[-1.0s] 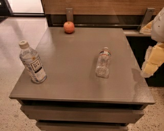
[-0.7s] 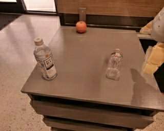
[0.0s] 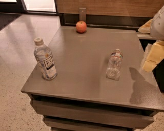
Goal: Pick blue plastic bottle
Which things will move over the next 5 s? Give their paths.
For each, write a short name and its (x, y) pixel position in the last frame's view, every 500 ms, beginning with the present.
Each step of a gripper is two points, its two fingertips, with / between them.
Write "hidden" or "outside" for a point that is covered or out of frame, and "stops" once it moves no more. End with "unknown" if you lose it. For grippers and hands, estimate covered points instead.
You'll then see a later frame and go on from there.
blue plastic tea bottle: (46, 60) (46, 60) (46, 60) (46, 60) (46, 60) (46, 60) (46, 60) (46, 60) (46, 60) (45, 59) (44, 57)
robot gripper: (138, 30)/(142, 73) (123, 29)/(128, 67) (111, 29)/(116, 64) (97, 29)/(102, 63) (82, 32)/(87, 65) (69, 36)/(74, 68) (60, 38)/(65, 69) (51, 40)/(57, 69) (45, 41)/(51, 70) (42, 44)/(46, 68) (42, 48)/(43, 64)

